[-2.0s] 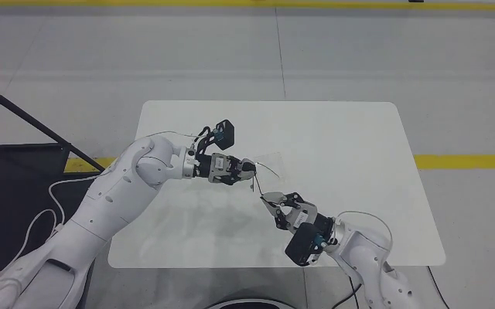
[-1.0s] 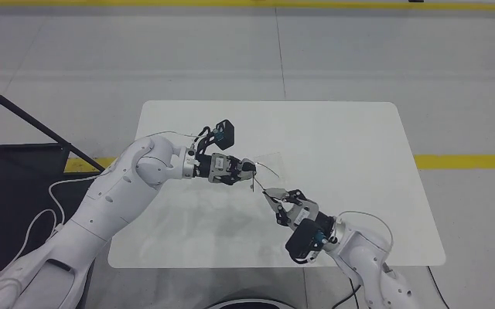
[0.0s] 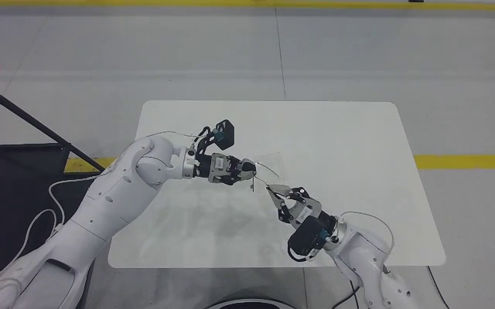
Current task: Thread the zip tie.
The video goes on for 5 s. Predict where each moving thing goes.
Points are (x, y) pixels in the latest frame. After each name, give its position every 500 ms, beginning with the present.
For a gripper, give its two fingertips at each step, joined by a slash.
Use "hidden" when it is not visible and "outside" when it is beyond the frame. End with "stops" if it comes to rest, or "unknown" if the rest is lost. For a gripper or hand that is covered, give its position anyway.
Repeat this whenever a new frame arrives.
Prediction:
black zip tie: (254, 181) (249, 174) (241, 167) stops
left gripper: (256, 171)/(254, 175) (251, 164)/(250, 168) (242, 155)/(241, 159) stops
right gripper: (268, 185)/(266, 188) (268, 193)/(267, 195) (268, 190)/(266, 192) (267, 184)/(265, 188) (266, 182)/(263, 188) (266, 180)/(262, 189) (265, 174)/(255, 192) (252, 180)/(248, 187) (248, 172)/(241, 182) (243, 165)/(236, 176) (241, 168)/(239, 172)

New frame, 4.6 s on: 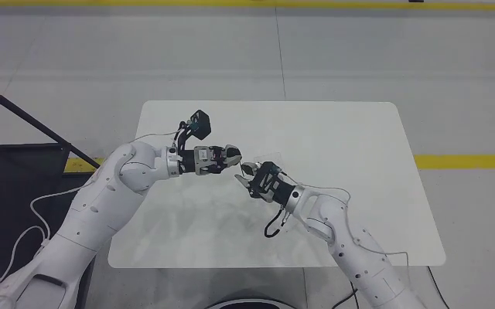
black zip tie: (241, 167) (240, 166) (239, 166) (239, 166) (238, 164) (233, 158) (230, 154) stops
left gripper: (241, 155)/(240, 159) (241, 156)/(240, 160) (241, 157)/(239, 160) (240, 157)/(239, 160) (239, 154)/(238, 158) (233, 149)/(232, 153) (229, 146)/(228, 150) stops
right gripper: (241, 165)/(235, 175) (241, 168)/(240, 171) (240, 167)/(239, 170) (240, 166)/(238, 170) (248, 160)/(237, 177) (263, 167)/(249, 201) (262, 174)/(253, 210) (258, 174)/(252, 201) (260, 174)/(255, 194) (260, 175)/(256, 190) (260, 182)/(258, 185)

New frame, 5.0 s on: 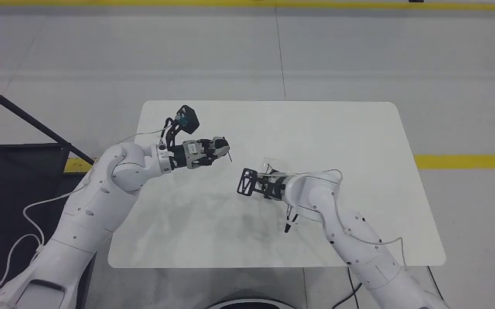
black zip tie: hidden (259, 175) (258, 176) (251, 186) (245, 195) (241, 203) (243, 201) stops
black zip tie: (230, 154) (230, 154) (231, 158) (233, 168) (235, 178) (237, 186) stops
left gripper: (229, 146)/(228, 150) (229, 146)/(228, 150) (232, 150)/(231, 153) (235, 160)/(234, 163) (238, 170)/(237, 173) (240, 178)/(239, 182) stops
right gripper: (260, 182)/(258, 185) (261, 182)/(259, 185) (254, 187)/(255, 190) (251, 199)/(252, 202) (248, 211)/(249, 214) (246, 220)/(246, 224) (247, 219)/(247, 223) stops

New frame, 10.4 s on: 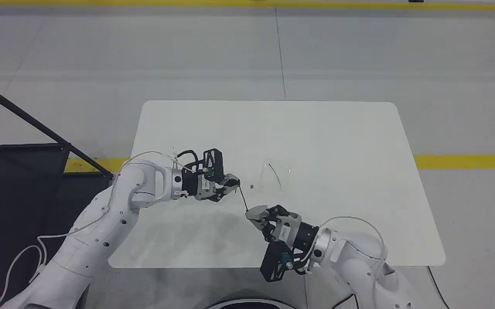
black zip tie: (243, 196) (244, 195) (244, 194) (246, 194) (250, 191) (251, 188) (251, 188) (250, 189) stops
right gripper: (246, 212)/(246, 216) (245, 210)/(245, 214) (247, 209)/(247, 212) (251, 203)/(250, 207) (255, 200)/(254, 204) (255, 200)/(254, 204) (252, 202)/(251, 206) (250, 204)/(249, 208) (247, 208)/(247, 212) stops

